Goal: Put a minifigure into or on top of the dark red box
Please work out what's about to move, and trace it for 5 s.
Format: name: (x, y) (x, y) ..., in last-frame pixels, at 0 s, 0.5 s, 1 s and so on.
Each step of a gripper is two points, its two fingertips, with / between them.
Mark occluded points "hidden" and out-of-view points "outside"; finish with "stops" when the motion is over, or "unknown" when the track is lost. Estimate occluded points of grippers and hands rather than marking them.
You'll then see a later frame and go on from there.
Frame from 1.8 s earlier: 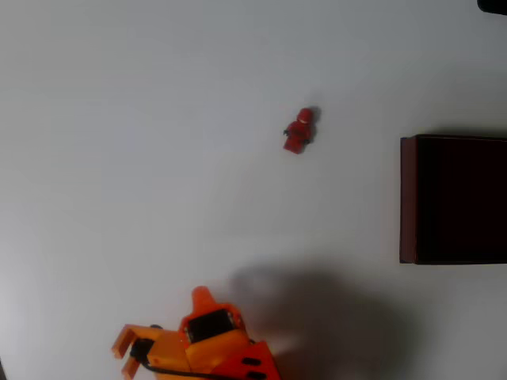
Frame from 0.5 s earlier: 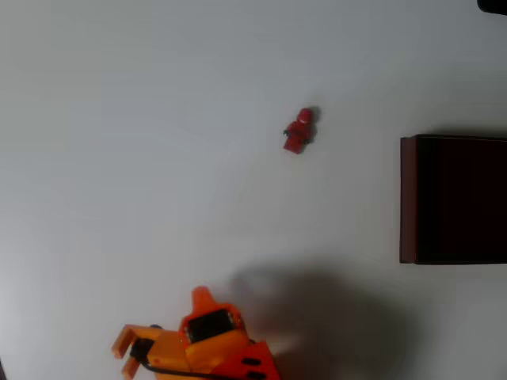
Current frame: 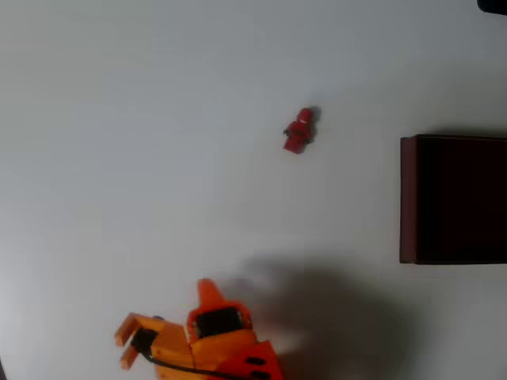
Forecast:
gripper: (206, 290)/(205, 288) (184, 283)/(194, 269) (172, 299)/(201, 280) (210, 297)/(246, 292) (225, 289)/(266, 302) (227, 278)/(266, 297) (222, 228)/(262, 247) (252, 193)/(292, 208) (263, 170)/(303, 184) (272, 159)/(312, 172) (277, 152)/(316, 163)

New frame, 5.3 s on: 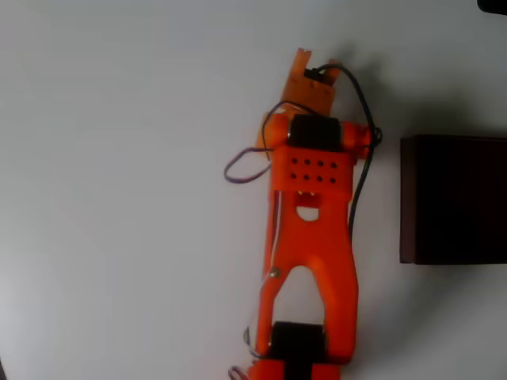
gripper: (283, 151)/(321, 163) (280, 149)/(317, 160) (281, 145)/(313, 155) (283, 146)/(299, 150) (283, 143)/(295, 146) (300, 152)/(310, 154) (382, 182)/(393, 181) (475, 241)/(485, 241) (468, 241)/(495, 242) (426, 246)/(461, 239) (314, 243)/(340, 225)

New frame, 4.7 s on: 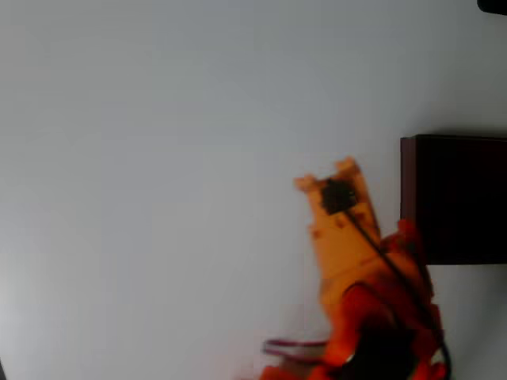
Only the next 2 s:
gripper: (370, 242)/(401, 229) (277, 254)/(299, 236) (259, 265)/(269, 250) (244, 279)/(244, 279) (242, 281)/(242, 281)

